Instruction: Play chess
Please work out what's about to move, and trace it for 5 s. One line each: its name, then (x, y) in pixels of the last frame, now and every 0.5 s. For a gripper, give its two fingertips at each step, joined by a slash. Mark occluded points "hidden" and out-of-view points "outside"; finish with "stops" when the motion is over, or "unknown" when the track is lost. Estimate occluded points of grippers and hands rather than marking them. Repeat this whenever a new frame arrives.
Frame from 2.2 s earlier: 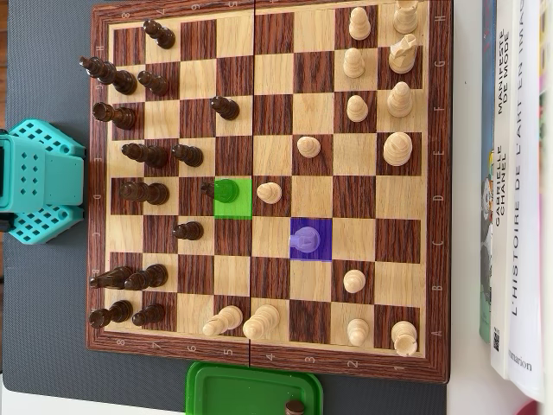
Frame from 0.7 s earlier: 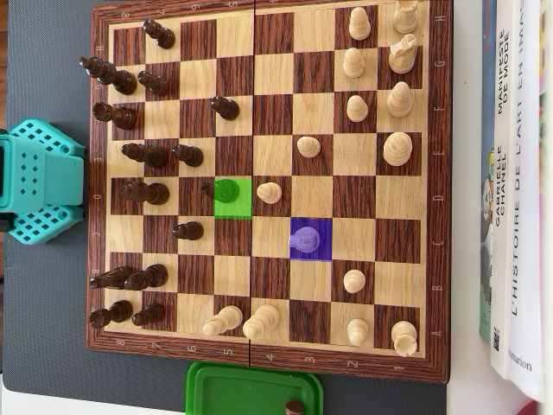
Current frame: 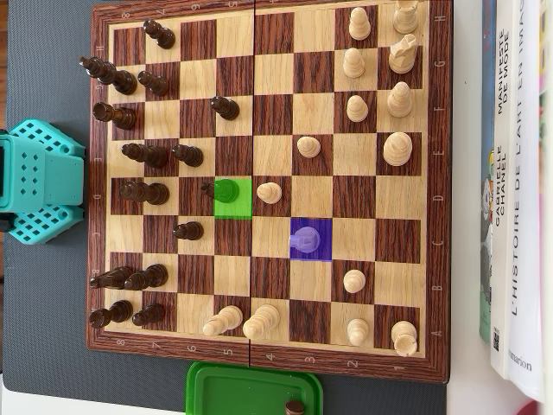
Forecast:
gripper: outside outside outside outside outside outside outside (55, 112)/(48, 157) (194, 167)/(192, 194) (168, 180)/(166, 205) (188, 184)/(186, 207)

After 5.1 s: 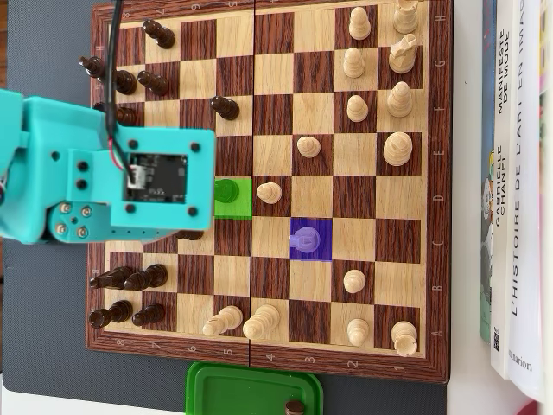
gripper: (187, 184)/(184, 207) (193, 173)/(190, 205) (196, 169)/(194, 200) (214, 170)/(213, 200) (225, 175)/(223, 204) (230, 183)/(227, 212) (229, 186)/(228, 197) (228, 186)/(228, 189) (203, 187)/(203, 190) (181, 248)/(180, 252) (160, 340)/(159, 344)

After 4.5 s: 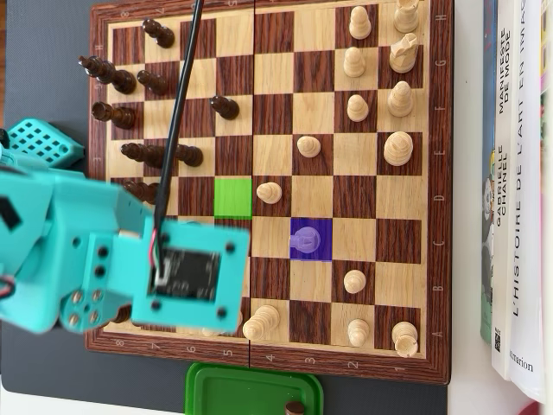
dark brown chess knight: hidden hidden (214, 401) hidden hidden hidden (269, 413) stops
gripper: (181, 248)/(180, 252) (160, 340)/(159, 344) (180, 401)/(179, 404) outside outside (213, 371)/(207, 397) (228, 227)/(226, 252) (274, 225)/(273, 248) (304, 236)/(303, 257) stops

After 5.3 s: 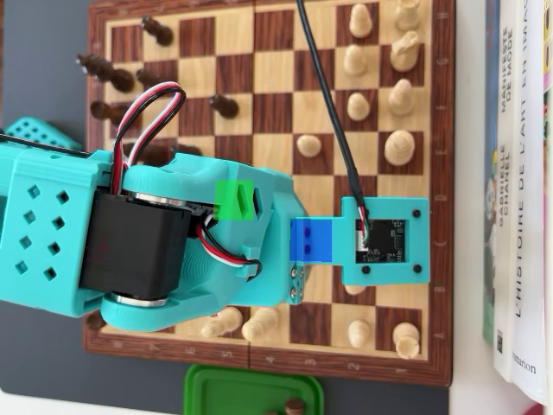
gripper: (313, 237)/(312, 258) (314, 237)/(313, 257) (313, 238)/(313, 240) (312, 240)/(312, 242) (281, 234)/(281, 236) (226, 231)/(225, 233) (206, 202)/(206, 204) (223, 188)/(223, 190) (224, 194)/(224, 196) (227, 197)/(227, 199) (227, 197)/(228, 208)

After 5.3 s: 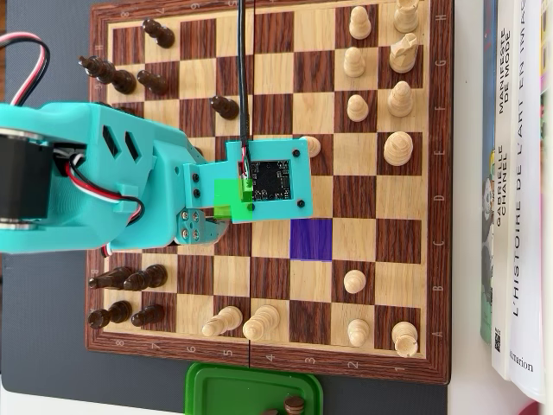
gripper: (228, 197)/(228, 214) (233, 196)/(233, 215) (215, 191)/(214, 213) (208, 189)/(206, 213) (170, 133)/(164, 169) outside outside outside outside stops

